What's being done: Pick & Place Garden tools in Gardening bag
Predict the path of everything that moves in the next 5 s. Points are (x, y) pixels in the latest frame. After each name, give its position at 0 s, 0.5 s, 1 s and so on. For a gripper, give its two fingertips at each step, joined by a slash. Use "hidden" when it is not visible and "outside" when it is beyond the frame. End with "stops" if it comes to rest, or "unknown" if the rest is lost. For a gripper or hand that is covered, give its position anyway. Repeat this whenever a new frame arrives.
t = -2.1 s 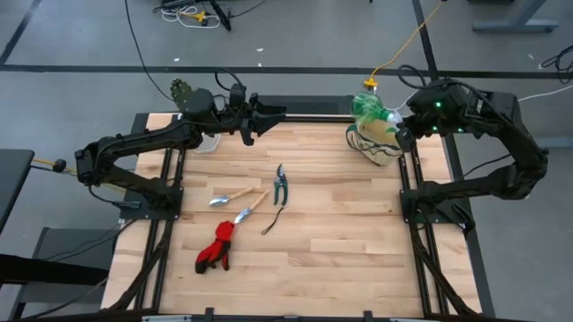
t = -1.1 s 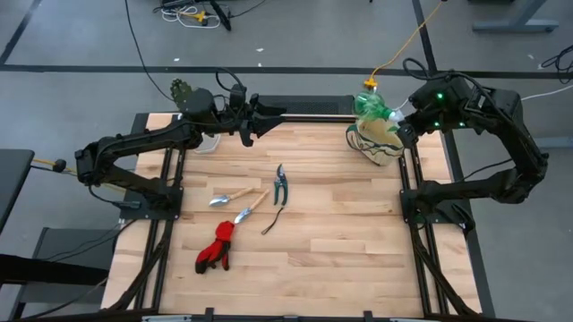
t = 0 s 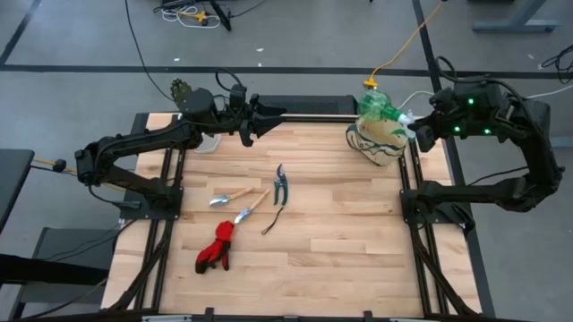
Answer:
green spray bottle: (383, 110) (383, 113) (383, 118) (384, 125) (386, 124) (389, 122) (392, 128) (396, 136) (398, 135) (395, 134) (394, 140)
robot's right gripper: (407, 127)/(409, 126) (406, 126)/(409, 124) (399, 140)/(401, 139) (402, 139)/(404, 138) (405, 136)/(408, 134) (408, 135)/(410, 133) (413, 135)/(416, 133) (415, 151)/(417, 149) (417, 148)/(419, 146) (412, 148)/(415, 146) (411, 152)/(413, 150)

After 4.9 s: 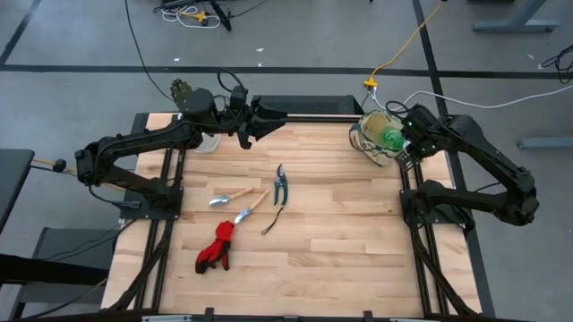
robot's left gripper: (287, 114)/(285, 122) (287, 114)/(285, 122) (287, 114)/(285, 122) (286, 114)/(285, 122) (286, 114)/(284, 121) (275, 107)/(273, 116) (263, 107)/(262, 116) (262, 107)/(262, 116) (261, 108)/(261, 118) (248, 115)/(248, 126) (236, 119)/(236, 130)
robot's right gripper: (411, 152)/(413, 150) (409, 153)/(416, 148) (408, 154)/(417, 147) (397, 135)/(405, 130) (382, 117)/(388, 112) (376, 102)/(381, 95) (365, 111)/(369, 103) (358, 115)/(361, 105) (342, 130)/(345, 121) (330, 148)/(333, 140) (330, 149)/(332, 141)

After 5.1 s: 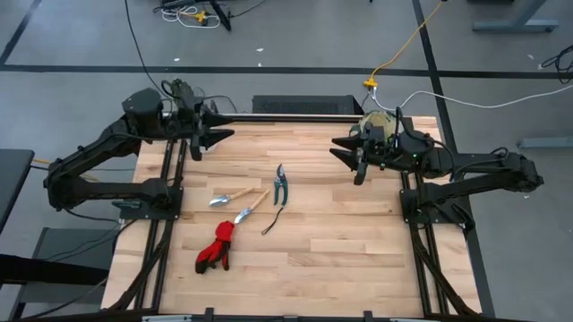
robot's left gripper: (234, 120)/(234, 131) (231, 128)/(233, 137) (233, 138)/(237, 147) (237, 143)/(241, 150) (242, 149)/(246, 158) (251, 166)/(256, 175) (249, 175)/(254, 184) (245, 182)/(249, 191) (243, 182)/(247, 191) (245, 183)/(249, 193) (241, 188)/(245, 198)

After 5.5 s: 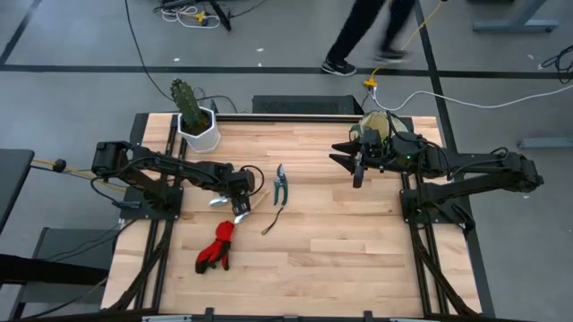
small trowel with wooden handle: (230, 197) (230, 197) (230, 197) (230, 197) (230, 196) (229, 195) (229, 197) (235, 192) (248, 181) (265, 170) (271, 163)
robot's left gripper: (241, 188)/(245, 197) (240, 186)/(244, 195) (239, 188)/(243, 197) (238, 188)/(242, 198) (239, 189)/(242, 196) (240, 191)/(241, 194) (240, 193)/(241, 196) (246, 189)/(248, 192) (263, 184)/(264, 187) (275, 165)/(276, 169) (279, 156)/(280, 160)

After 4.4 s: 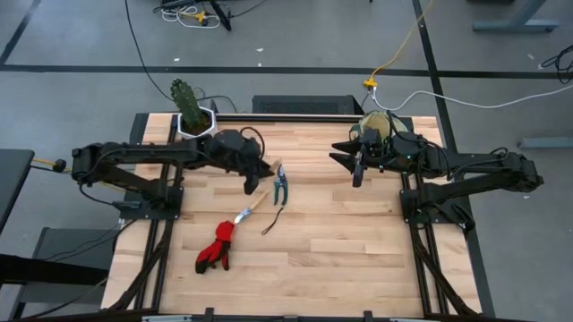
small trowel with wooden handle: (264, 172) (270, 164) (275, 160) (277, 160) stops
robot's left gripper: (273, 170)/(274, 174) (279, 156)/(279, 160) (282, 152)/(283, 156) stops
robot's right gripper: (330, 154)/(332, 146) (329, 151)/(332, 142) (330, 150)/(333, 138) (332, 148)/(333, 135) (332, 142)/(333, 127) (312, 144)/(314, 128) (296, 147)/(299, 132) (294, 146)/(297, 132) (287, 143)/(290, 129) (279, 145)/(282, 132) (279, 150)/(282, 137)

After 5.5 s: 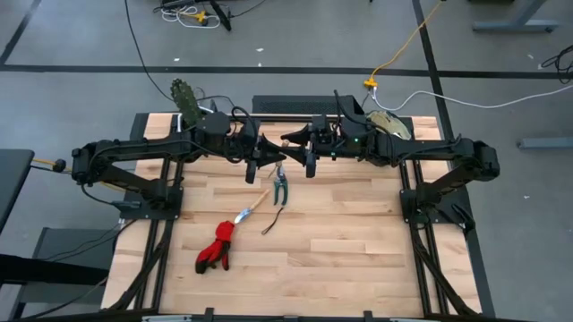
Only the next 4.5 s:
small trowel with wooden handle: (278, 157) (278, 157) (278, 157) (279, 157) (282, 159) (291, 156) (298, 153) (306, 147) (317, 135) (328, 123)
robot's left gripper: (286, 153)/(285, 157) (286, 153)/(286, 157) (286, 153)/(285, 157) (286, 150)/(286, 157) (281, 148)/(281, 158) (272, 141)/(273, 150) (272, 141)/(273, 149) (272, 141)/(273, 148) (272, 139)/(273, 147) (272, 137)/(273, 144)
robot's right gripper: (279, 148)/(282, 138) (280, 146)/(281, 141) (280, 146)/(281, 143) (280, 147)/(281, 143) (281, 149)/(281, 146) (295, 143)/(296, 139) (300, 142)/(301, 138) (304, 142)/(305, 138) (312, 130)/(314, 126) (326, 114)/(328, 111)

